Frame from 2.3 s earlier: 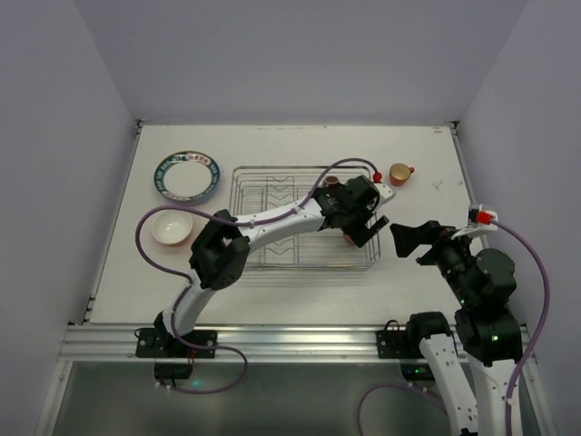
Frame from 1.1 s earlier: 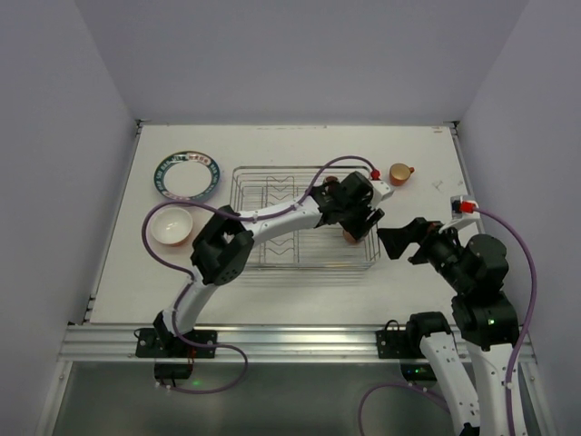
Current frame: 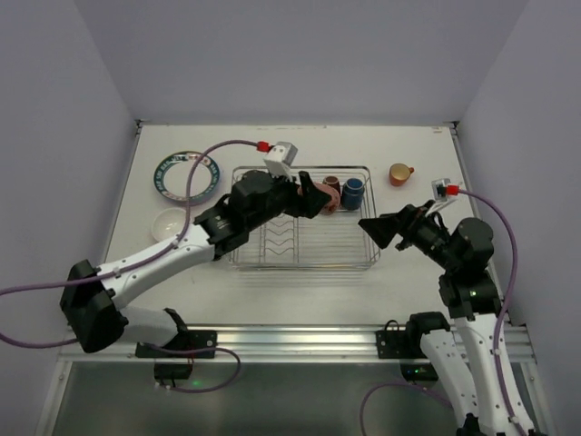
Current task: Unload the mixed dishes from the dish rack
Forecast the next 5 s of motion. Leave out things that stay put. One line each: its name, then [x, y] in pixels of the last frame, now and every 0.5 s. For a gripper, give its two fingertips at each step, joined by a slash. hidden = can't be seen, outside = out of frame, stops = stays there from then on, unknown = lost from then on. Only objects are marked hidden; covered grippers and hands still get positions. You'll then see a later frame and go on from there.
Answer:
pink mug: [321, 199] [310, 204] [324, 203] [358, 182] [413, 170] [440, 170] [436, 175] stops
robot's left gripper: [312, 191]/[331, 196] [304, 201]/[312, 197] [323, 205]/[323, 198] [287, 179]/[300, 169] [247, 182]/[273, 185] [232, 208]/[258, 221] [232, 211]/[258, 224] [230, 211]/[257, 224] [267, 214]/[294, 221] [314, 182]/[344, 185] [316, 179]/[345, 182]
robot's right gripper: [361, 220]/[379, 216] [338, 219]/[338, 211] [324, 214]/[324, 214] [334, 202]/[334, 201] [432, 154]/[433, 155] [430, 161]/[431, 161] [424, 169]/[425, 169] [424, 157]/[436, 163] [378, 164]/[408, 170] [382, 196]/[410, 204] [383, 201]/[410, 207]

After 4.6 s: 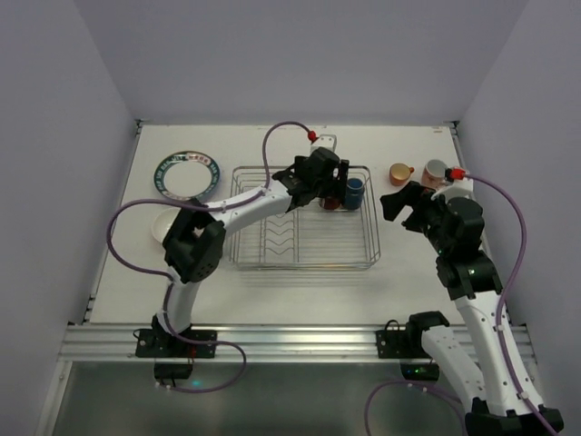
dark reddish-brown mug: [330, 193] [330, 193] [329, 193] [328, 193] [321, 192] [313, 201] [315, 210] [312, 204] [318, 209] [398, 180] [436, 202]
robot's left gripper: [313, 184]/[343, 187] [315, 178]/[343, 181] [320, 184]/[341, 186] [317, 185]/[336, 187] [317, 177]/[337, 179] [303, 192]/[310, 189] [311, 202]/[311, 196] [307, 199]/[307, 193] [303, 184]/[314, 176] [262, 177]/[293, 173] [225, 209]/[261, 215]
robot's right gripper: [383, 197]/[411, 204] [382, 201]/[409, 207] [380, 202]/[408, 208] [378, 203]/[405, 208] [373, 206]/[399, 209] [347, 230]/[350, 221] [332, 233]/[331, 222] [314, 214]/[314, 214] [322, 220]/[322, 220] [404, 174]/[404, 174] [427, 199]/[427, 199]

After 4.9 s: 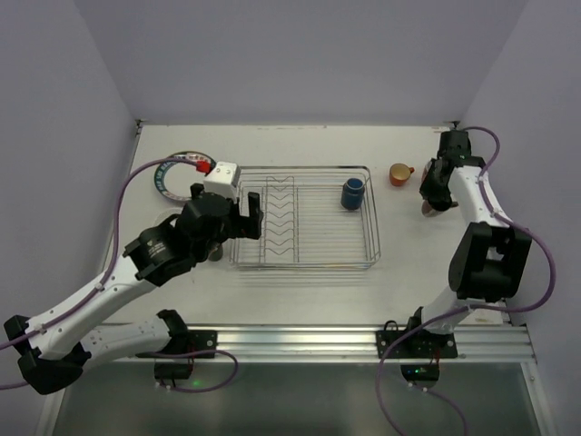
robot's left gripper: [227, 207]/[263, 213] [219, 217]/[254, 224] [223, 219]/[258, 227] [276, 216]/[307, 226] [343, 186]/[368, 201] [341, 183]/[366, 196] [341, 187]/[365, 200] [347, 180]/[369, 191] [350, 181]/[370, 190] [345, 183]/[367, 193] [344, 183]/[367, 193]
robot's right gripper: [426, 198]/[427, 198] [426, 198]/[426, 198] [423, 192]/[434, 198] [391, 173]/[424, 182] [397, 197]/[426, 206] [405, 197]/[434, 206] [402, 197]/[431, 206] [400, 200]/[428, 208] [400, 200]/[428, 208] [397, 200]/[426, 207] [393, 200]/[421, 207]

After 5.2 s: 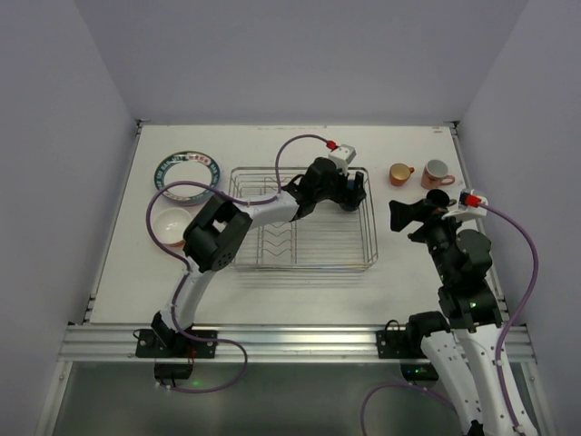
blue mug: [350, 194] [350, 194] [350, 194] [350, 194] [350, 194] [350, 194] [350, 194] [348, 189] [338, 173] [312, 189] [296, 204]
robot's left gripper: [343, 184]/[366, 194] [342, 184]/[365, 195] [342, 183]/[364, 193] [343, 184]/[365, 195] [342, 183]/[365, 195] [342, 183]/[365, 195] [345, 186]/[362, 195] [342, 185]/[360, 194] [338, 157]/[359, 164] [289, 186]/[297, 175] [299, 203]/[299, 187]
robot's right gripper: [392, 201]/[420, 207] [392, 201]/[419, 207] [390, 201]/[418, 207] [390, 201]/[418, 207] [389, 201]/[417, 206] [388, 202]/[416, 207] [388, 202]/[415, 207] [388, 202]/[415, 207] [385, 203]/[412, 206] [351, 229]/[360, 214] [320, 226]/[327, 213]

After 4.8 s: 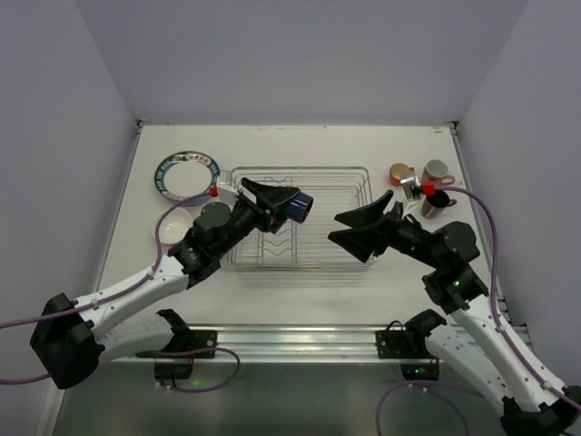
blue mug: [295, 205] [298, 203] [295, 202] [304, 200] [368, 191] [409, 197] stops
robot's left gripper: [296, 205]/[298, 189] [300, 204]/[299, 187] [299, 206]/[297, 189] [293, 202]/[288, 181] [247, 169]/[261, 152] [200, 187]/[235, 182] [176, 216]/[213, 214] [166, 220]/[203, 216] [156, 216]/[193, 209] [140, 217]/[176, 204] [142, 211]/[180, 206]
robot's right gripper: [330, 233]/[335, 217] [306, 221]/[315, 211] [291, 211]/[293, 209] [301, 211]/[301, 210] [359, 195]/[360, 195] [405, 198]/[405, 198] [396, 194]/[397, 195] [394, 194]/[397, 195] [396, 178]/[412, 183] [404, 186]/[439, 194] [415, 219]/[451, 223]

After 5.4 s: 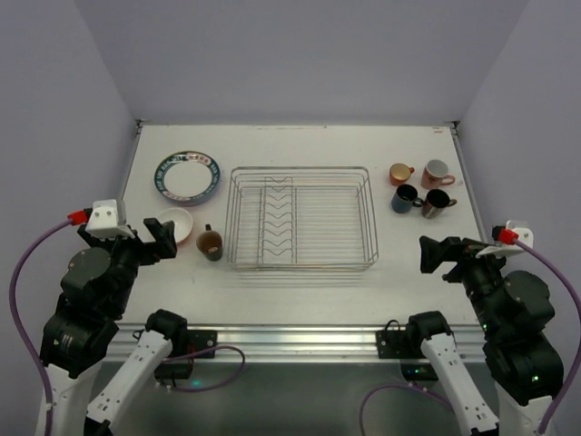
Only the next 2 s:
robot's left gripper: [133, 225]/[173, 221] [117, 230]/[158, 226] stops

